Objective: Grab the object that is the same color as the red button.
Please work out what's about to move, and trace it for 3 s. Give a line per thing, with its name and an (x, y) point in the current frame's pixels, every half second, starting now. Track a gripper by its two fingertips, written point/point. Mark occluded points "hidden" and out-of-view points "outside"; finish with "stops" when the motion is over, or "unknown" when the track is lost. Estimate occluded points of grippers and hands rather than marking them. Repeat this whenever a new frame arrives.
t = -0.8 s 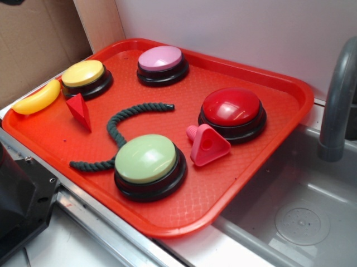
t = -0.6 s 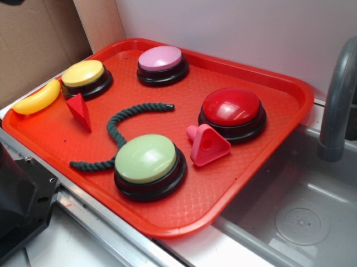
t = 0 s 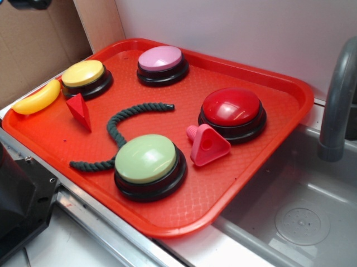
red triangular block: (79, 111) (79, 111) (79, 111) (79, 111) (79, 111) (81, 111) (81, 103)
robot's right gripper: (1, 5)/(40, 7) (26, 36)/(71, 28) (45, 73)/(87, 56) (63, 99)/(102, 83) (69, 115)/(108, 101) (73, 122)/(109, 108) (77, 114)/(99, 106)

